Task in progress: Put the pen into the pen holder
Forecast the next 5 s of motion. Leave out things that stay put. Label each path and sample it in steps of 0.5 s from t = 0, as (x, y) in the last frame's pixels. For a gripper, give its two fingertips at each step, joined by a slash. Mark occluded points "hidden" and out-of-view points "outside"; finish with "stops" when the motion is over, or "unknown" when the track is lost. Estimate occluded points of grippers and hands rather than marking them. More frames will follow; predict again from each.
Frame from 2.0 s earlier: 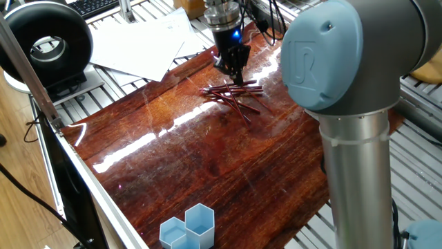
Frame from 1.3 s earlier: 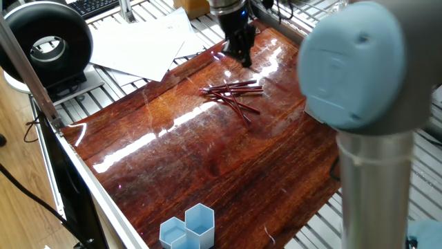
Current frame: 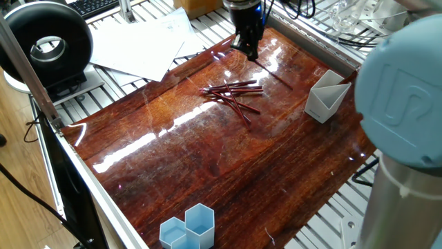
dark red pencil: (264, 68) (277, 59) (286, 51) (282, 49) (280, 45) (287, 39) (293, 35) (295, 39) (291, 34) (294, 33) (306, 38)
gripper: (254, 59)/(254, 59) (268, 49)/(268, 49) (274, 42)/(274, 42) (269, 40)/(269, 40) (270, 37)/(270, 37) (280, 30)/(280, 30) (284, 26)/(284, 26) (287, 28)/(287, 28) (284, 23)/(284, 23) (290, 23)/(290, 22) (300, 27)/(300, 27)

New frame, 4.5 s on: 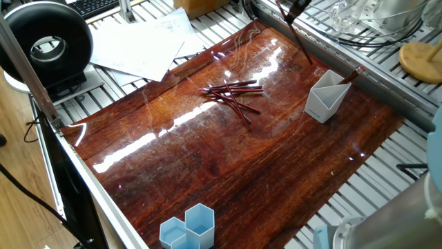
dark red pencil: (294, 33) (306, 38) (310, 42) (318, 41) (322, 41) (320, 44) (317, 46) (316, 48) (316, 51) (317, 56) (288, 90)
gripper: (288, 22)/(288, 22) (298, 27)/(299, 27) (302, 31)/(302, 31) (314, 32)/(315, 32) (317, 29)/(317, 29) (316, 33)/(316, 33) (313, 36)/(313, 36) (312, 37)/(312, 37) (313, 39)/(313, 39) (313, 43)/(315, 42) (314, 51)/(321, 46)

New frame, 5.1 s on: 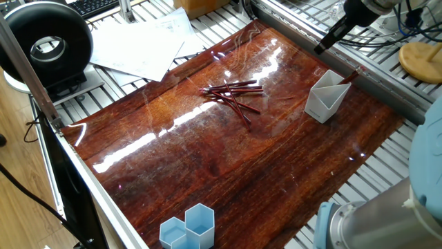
dark red pencil: (280, 99) (282, 144) stops
gripper: (315, 52)/(322, 46) (320, 52)/(326, 46) (310, 59)/(316, 55) (284, 78)/(291, 75) (291, 92)/(298, 85) (298, 102)/(305, 94) (279, 111)/(289, 103) (277, 109)/(284, 102) (275, 112)/(284, 103) (264, 117)/(272, 110) (254, 121)/(262, 115)

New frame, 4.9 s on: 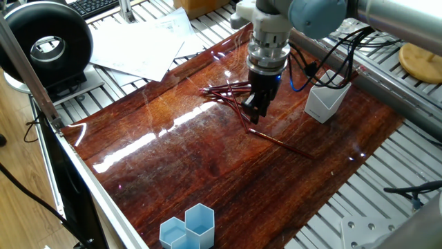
dark red pencil: (282, 144) (282, 144) (282, 144) (282, 144) (282, 145) (282, 145) (285, 136) (296, 113) (305, 102) (286, 111) (278, 107)
gripper: (254, 121)/(262, 115) (259, 122)/(266, 115) (263, 130)/(269, 122) (261, 143)/(267, 136) (265, 143)/(271, 135) (266, 139)/(267, 138) (272, 126)/(272, 126) (286, 105)/(287, 104) (295, 98)/(296, 98) (272, 102)/(272, 102) (266, 97)/(266, 96)

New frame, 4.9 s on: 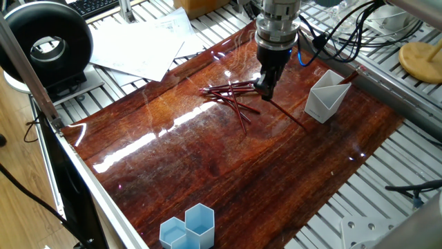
dark red pencil: (279, 108) (276, 104) (273, 103) (278, 84) (284, 66) (296, 52) (310, 45) (316, 37) (316, 30) (309, 34) (303, 42)
gripper: (267, 98)/(267, 98) (264, 95)/(264, 95) (263, 94)/(263, 94) (256, 93)/(256, 93) (269, 63)/(269, 62) (285, 44)/(285, 44) (302, 39)/(302, 39) (304, 31)/(304, 30) (311, 21)/(311, 20) (301, 28)/(301, 28) (292, 31)/(292, 31)

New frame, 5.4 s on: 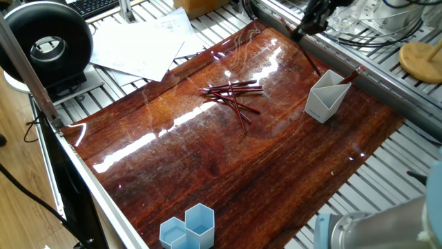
dark red pencil: (301, 47) (303, 54) (304, 59) (312, 63) (325, 68) (321, 63) (321, 63) (322, 65) (321, 67) (320, 68) (318, 70)
gripper: (294, 38)/(294, 38) (298, 46)/(298, 46) (298, 50)/(298, 49) (308, 56)/(308, 56) (316, 60)/(316, 60) (314, 54)/(314, 54) (314, 52)/(314, 52) (315, 56)/(315, 56) (315, 58)/(315, 58) stops

